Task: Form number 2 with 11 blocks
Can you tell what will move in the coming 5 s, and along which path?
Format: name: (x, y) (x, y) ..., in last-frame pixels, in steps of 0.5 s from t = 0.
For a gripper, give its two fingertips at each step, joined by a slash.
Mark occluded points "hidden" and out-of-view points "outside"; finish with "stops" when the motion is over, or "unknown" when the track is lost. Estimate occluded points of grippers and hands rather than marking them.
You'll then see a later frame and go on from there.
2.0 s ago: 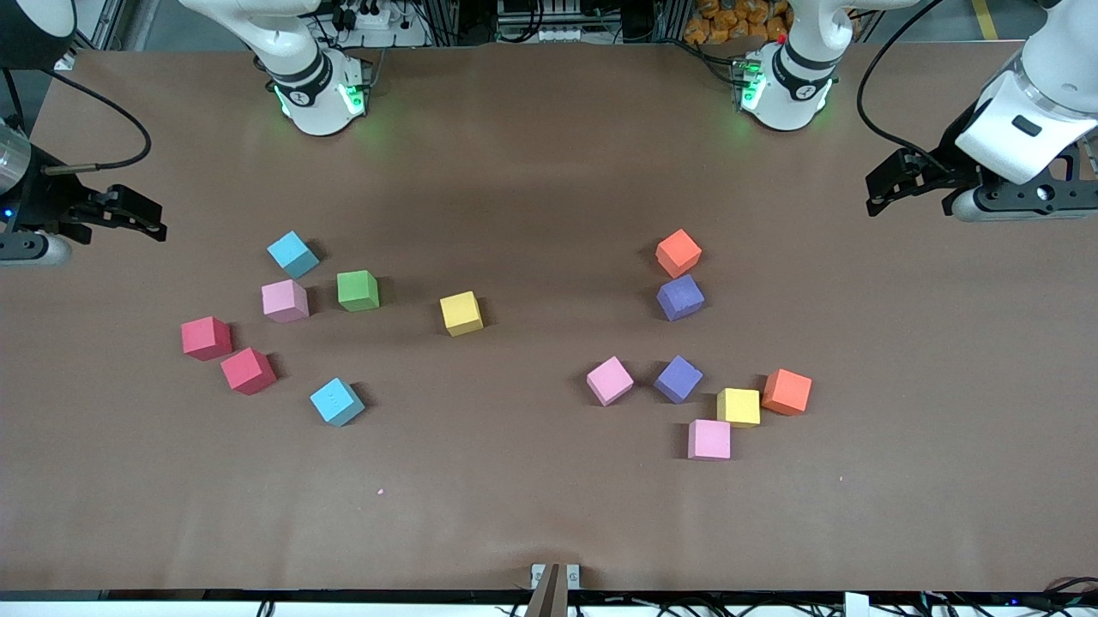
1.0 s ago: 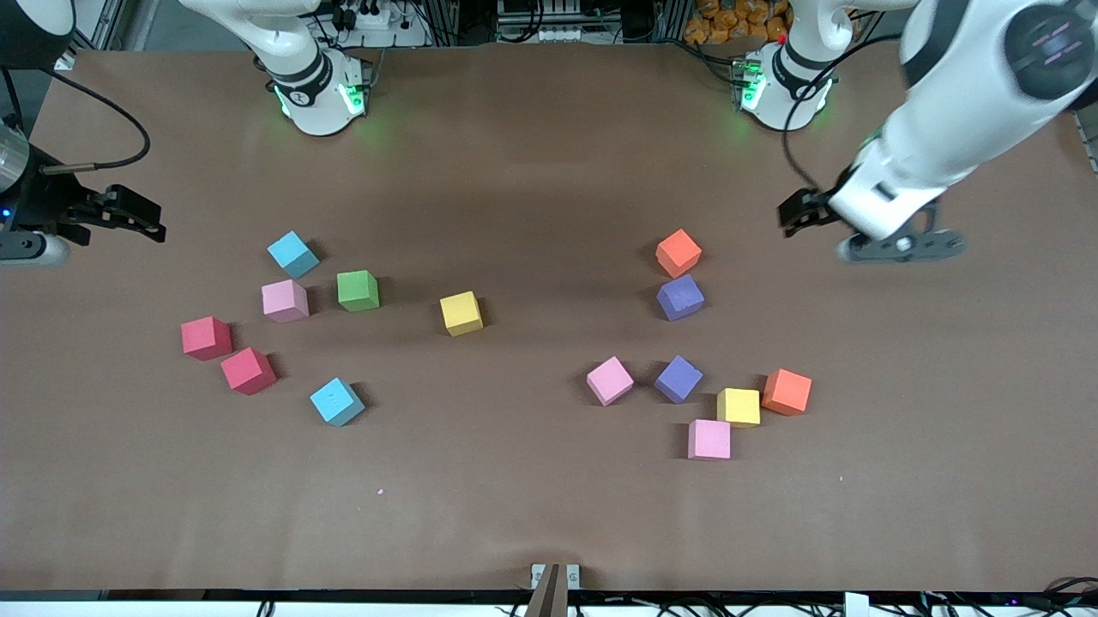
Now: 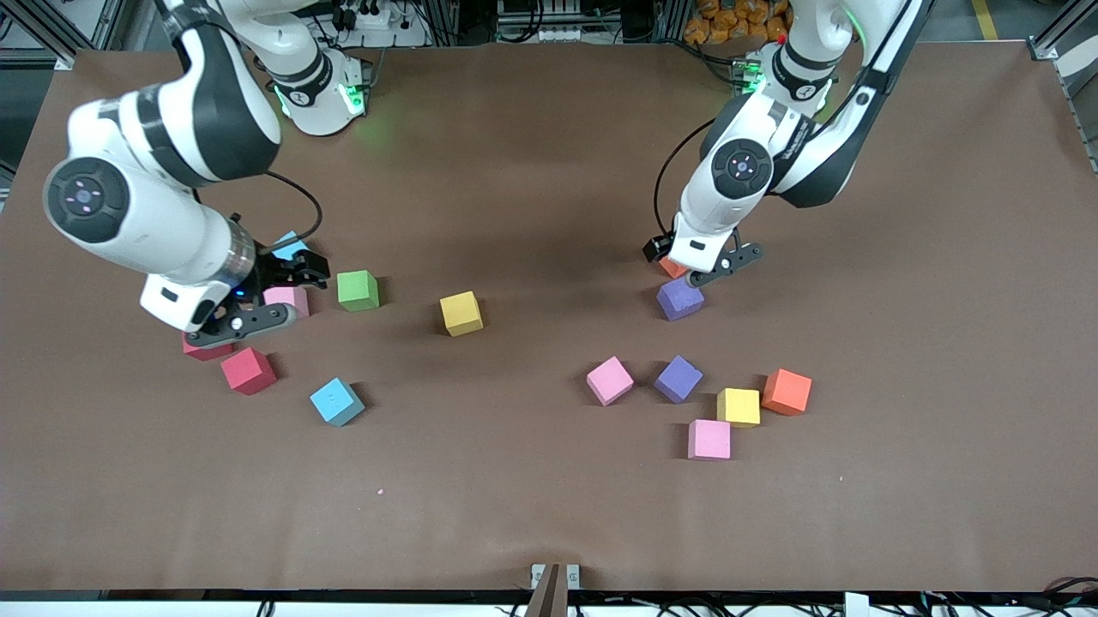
orange block: (678, 252) (678, 252) (678, 252) (666, 253) (653, 253) (622, 244) (580, 228) (547, 216) hidden hidden hidden
yellow block: (460, 312) (460, 312) (460, 312) (460, 312) (460, 312) (441, 316) (412, 321) (388, 325) (378, 320) (368, 316) (374, 311)
robot's left gripper: (658, 256)/(700, 236) (662, 255)/(701, 235) (662, 262)/(698, 238) (663, 265)/(696, 241) (657, 261)/(678, 247) (585, 236)/(609, 227) (539, 210)/(564, 205) (536, 213)/(560, 210) (534, 201)/(559, 198) (522, 205)/(563, 199) (543, 247)/(587, 233)
robot's right gripper: (265, 299)/(321, 283) (343, 306)/(394, 288) (398, 308)/(446, 294) (426, 315)/(472, 305) (437, 320)/(482, 312) (440, 319)/(484, 311) (436, 325)/(465, 322) (355, 324)/(386, 320) (343, 317)/(374, 313) (343, 317)/(375, 313) (354, 317)/(385, 310)

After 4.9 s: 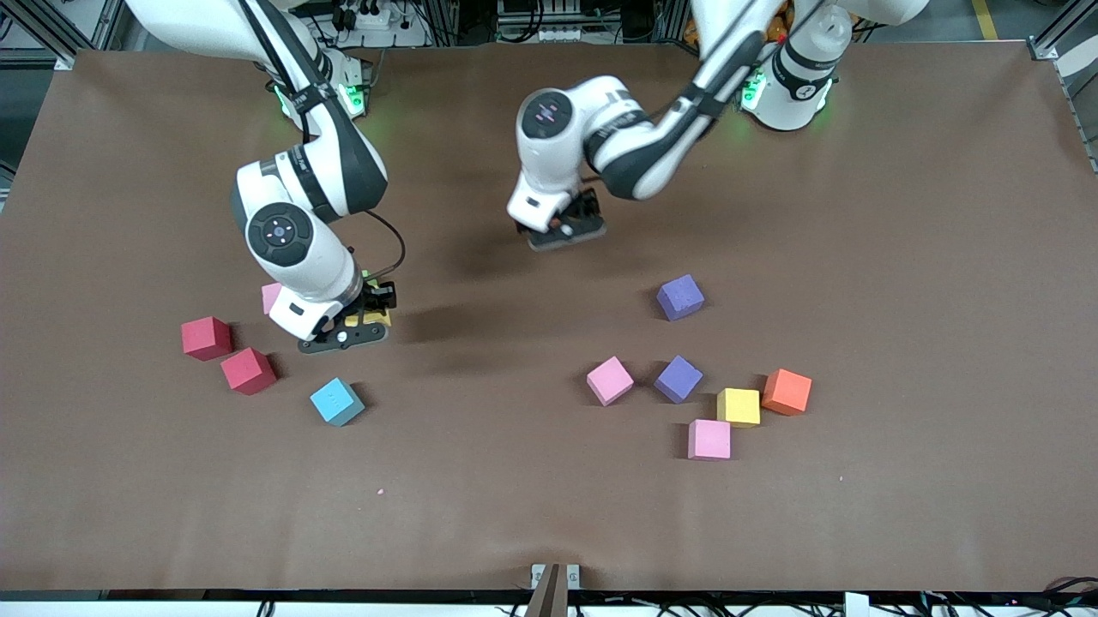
yellow block: (367, 314) (403, 300) hidden (489, 219) (510, 195) (512, 195) (516, 200) stops
purple block: (681, 297) (681, 297) hidden (681, 297) (681, 297) hidden hidden (671, 297) (653, 282) (618, 253) (593, 232)
robot's left gripper: (534, 232)/(577, 221) (582, 317)/(624, 295) (651, 348)/(694, 325) (671, 335)/(713, 316) (671, 318)/(713, 300) (664, 309)/(706, 293) (668, 305)/(698, 293) (667, 305)/(690, 291) (651, 291)/(667, 269) (614, 260)/(622, 235) (595, 244)/(597, 219)
robot's right gripper: (349, 317)/(380, 311) (394, 309)/(424, 298) (428, 289)/(449, 269) (485, 231)/(496, 208) (513, 205)/(516, 182) (516, 204)/(517, 181) (519, 211)/(519, 189) (520, 214)/(521, 192) (520, 216)/(522, 190) (515, 215)/(518, 177) (468, 252)/(481, 212)

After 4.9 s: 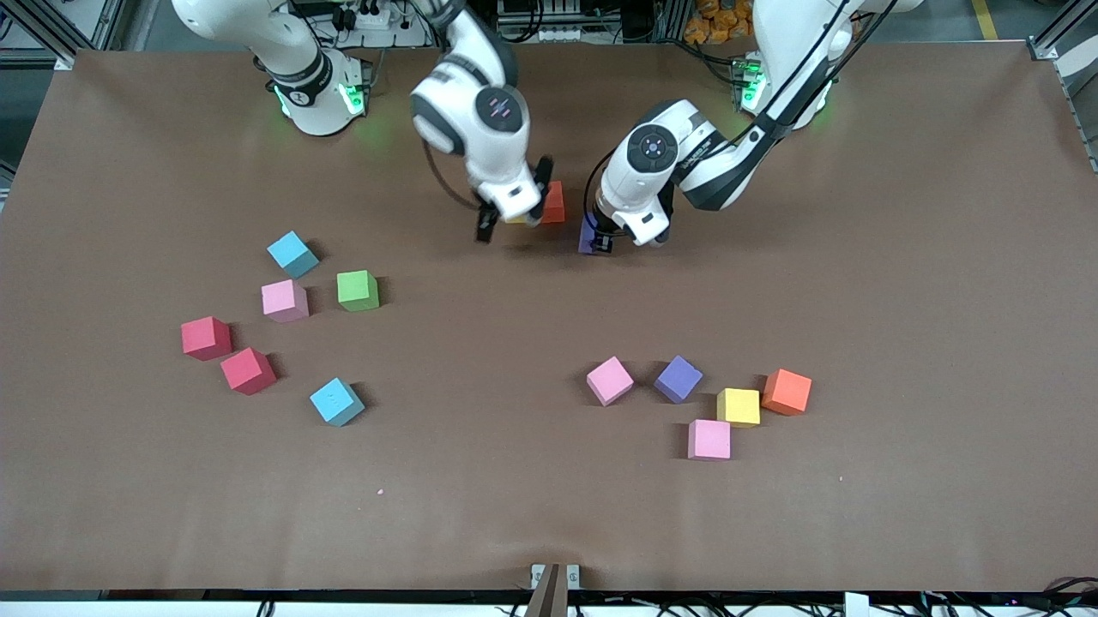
purple block: (594, 235) (591, 219) (588, 211) (585, 206) stops
green block: (357, 290) (357, 290) (357, 290) (357, 290) (357, 290) (357, 290) (357, 290) (371, 291) (394, 292) (418, 294) (470, 291)
robot's left gripper: (595, 246)/(598, 221) (594, 232)/(594, 207) (588, 218)/(588, 193) (585, 211)/(586, 187) (584, 212)/(584, 187) (582, 209)/(580, 185) (580, 209)/(579, 185) (577, 212)/(576, 186) (580, 223)/(578, 183) (574, 219)/(574, 178) (613, 261)/(621, 218)
robot's right gripper: (484, 238)/(493, 198) (365, 316)/(398, 281) (307, 325)/(354, 313) (316, 307)/(361, 300) (329, 298)/(373, 292) (327, 299)/(371, 292) (327, 296)/(370, 288) (337, 295)/(365, 289) (339, 304)/(366, 298) (378, 307)/(405, 301) (456, 296)/(484, 295)

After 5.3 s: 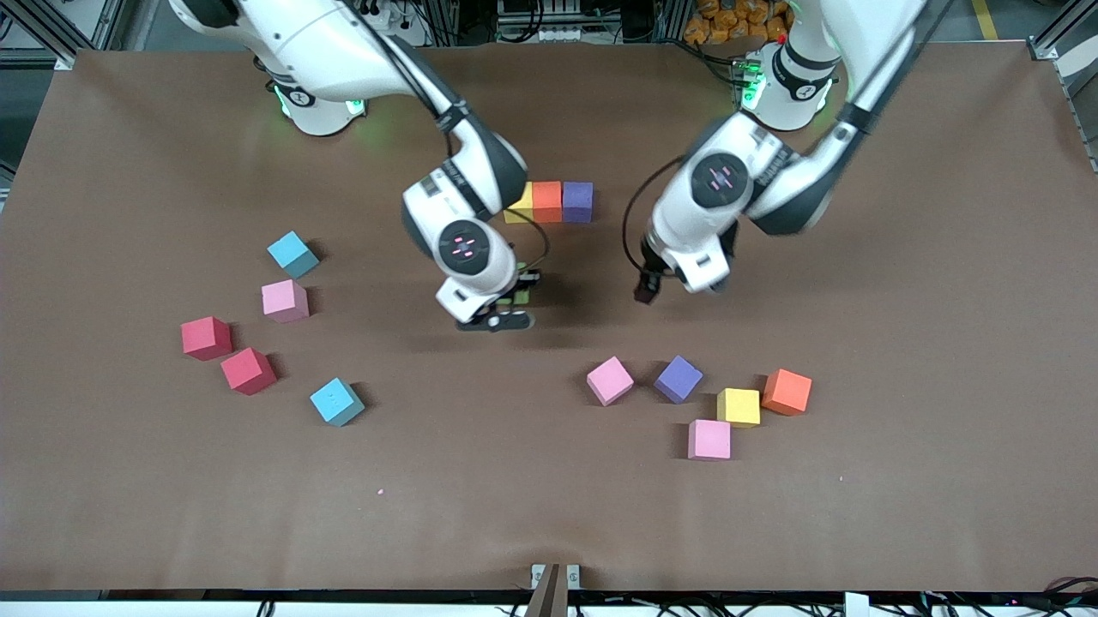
green block: (513, 286) (555, 266) (575, 247) (580, 243) (578, 236) hidden hidden hidden hidden (578, 230) hidden
purple block: (678, 379) (678, 379) (678, 379) (678, 379) (678, 379) (678, 379) (678, 379) (679, 380) (676, 376) (657, 359) hidden
robot's left gripper: (640, 294)/(651, 249) (684, 368)/(698, 321) (681, 386)/(699, 341) (678, 390)/(698, 346) (671, 392)/(691, 350) (669, 395)/(690, 353) (668, 397)/(688, 356) (670, 391)/(685, 367) (670, 393)/(687, 372) (658, 364)/(681, 348) (609, 329)/(635, 319)
robot's right gripper: (496, 287)/(524, 285) (538, 262)/(566, 261) (565, 237)/(592, 236) (563, 238)/(590, 237) (563, 237)/(590, 235) (565, 233)/(591, 231) (563, 234)/(591, 231) (561, 237)/(604, 236) (498, 298)/(545, 298) (388, 369)/(437, 360) (326, 390)/(375, 375)

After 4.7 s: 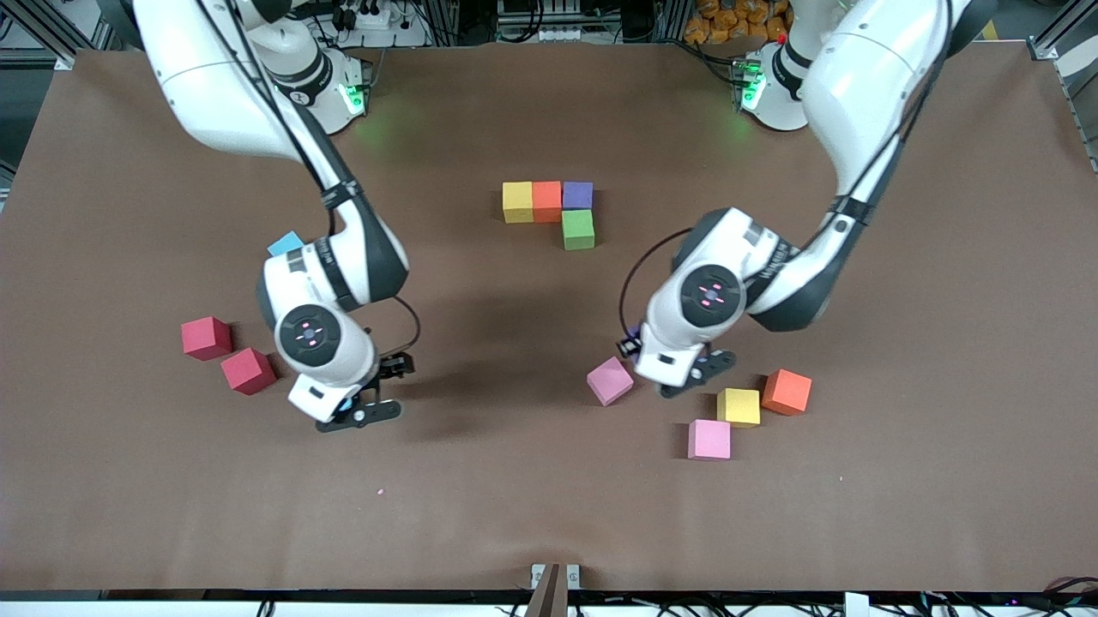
purple block: (643, 348) hidden hidden hidden hidden hidden hidden hidden hidden hidden (582, 257)
robot's left gripper: (636, 349)/(661, 336) (599, 315)/(625, 306) (581, 295)/(605, 287) (567, 272)/(591, 265) (570, 268)/(595, 263) (564, 261)/(588, 256) (564, 259)/(589, 255) (566, 258)/(591, 254) (563, 262)/(603, 251) (563, 291)/(606, 273) (601, 339)/(644, 315)
robot's right gripper: (350, 383)/(400, 373) (320, 392)/(368, 375) (303, 409)/(349, 386) (323, 417)/(367, 393) (325, 422)/(366, 393) (316, 426)/(356, 395) (308, 428)/(347, 395) (307, 430)/(343, 395) (311, 426)/(346, 391) (313, 421)/(344, 386) (342, 416)/(358, 391)

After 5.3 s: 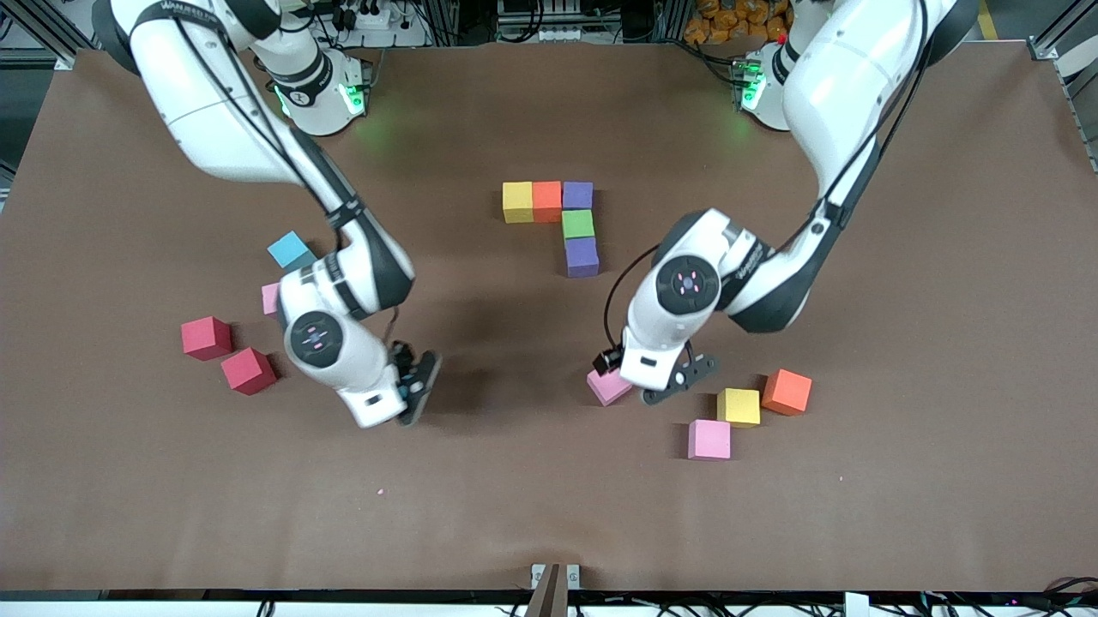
pink block: (609, 381) (609, 381) (609, 381) (609, 381) (609, 381) (612, 380) (647, 377) (685, 365) (705, 362) stops
robot's left gripper: (609, 368)/(651, 344) (598, 391)/(640, 369) (595, 398)/(635, 376) (594, 398)/(633, 376) (595, 393)/(624, 376) (601, 395)/(626, 380) (638, 391)/(664, 373) (680, 383)/(704, 361) (704, 381)/(727, 358) stops
robot's right gripper: (396, 405)/(408, 377) (493, 334)/(494, 307) (536, 279)/(534, 254) (537, 281)/(535, 256) (549, 266)/(546, 242) (549, 272)/(545, 249) (550, 273)/(547, 250) (550, 273)/(547, 250) (551, 273)/(548, 250) (553, 275)/(549, 247) (553, 278)/(548, 238)

